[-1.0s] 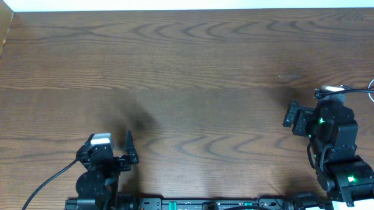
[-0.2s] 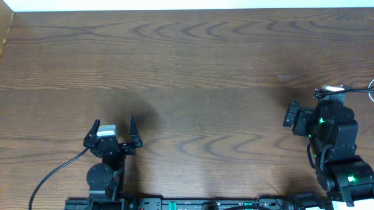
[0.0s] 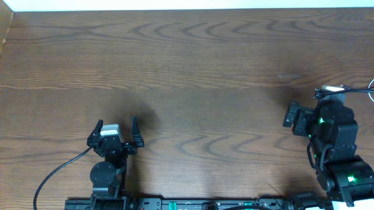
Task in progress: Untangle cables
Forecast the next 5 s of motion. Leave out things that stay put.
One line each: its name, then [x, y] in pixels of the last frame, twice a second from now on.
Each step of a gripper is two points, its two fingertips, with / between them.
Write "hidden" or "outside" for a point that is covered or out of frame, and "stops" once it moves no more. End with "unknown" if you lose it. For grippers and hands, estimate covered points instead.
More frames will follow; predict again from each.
robot's right gripper: [291, 101]/[327, 106] [291, 101]/[327, 107] [291, 101]/[327, 107] [291, 101]/[327, 107] [291, 101]/[327, 106] [290, 106]/[327, 110] [291, 108]/[328, 112] [301, 89]/[338, 95] [309, 100]/[345, 107] [307, 106]/[341, 112] [301, 108]/[334, 115]

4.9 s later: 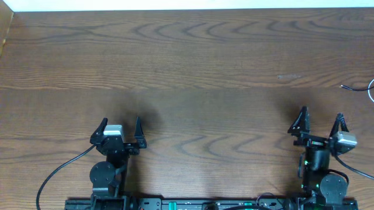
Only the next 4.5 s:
robot's right gripper: [304, 107]/[338, 114] [294, 114]/[328, 119] [292, 115]/[327, 119] stops

